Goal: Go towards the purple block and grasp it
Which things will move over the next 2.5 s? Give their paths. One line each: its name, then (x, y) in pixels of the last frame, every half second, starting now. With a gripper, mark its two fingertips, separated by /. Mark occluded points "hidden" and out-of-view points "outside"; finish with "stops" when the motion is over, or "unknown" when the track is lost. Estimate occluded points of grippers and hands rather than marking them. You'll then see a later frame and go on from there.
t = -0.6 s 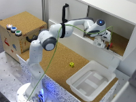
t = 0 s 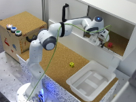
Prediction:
gripper: (104, 41)/(97, 37) (104, 40)/(98, 37) (105, 42)/(99, 38) (103, 41)/(100, 39) (103, 41)/(100, 39) (99, 40)/(96, 39)

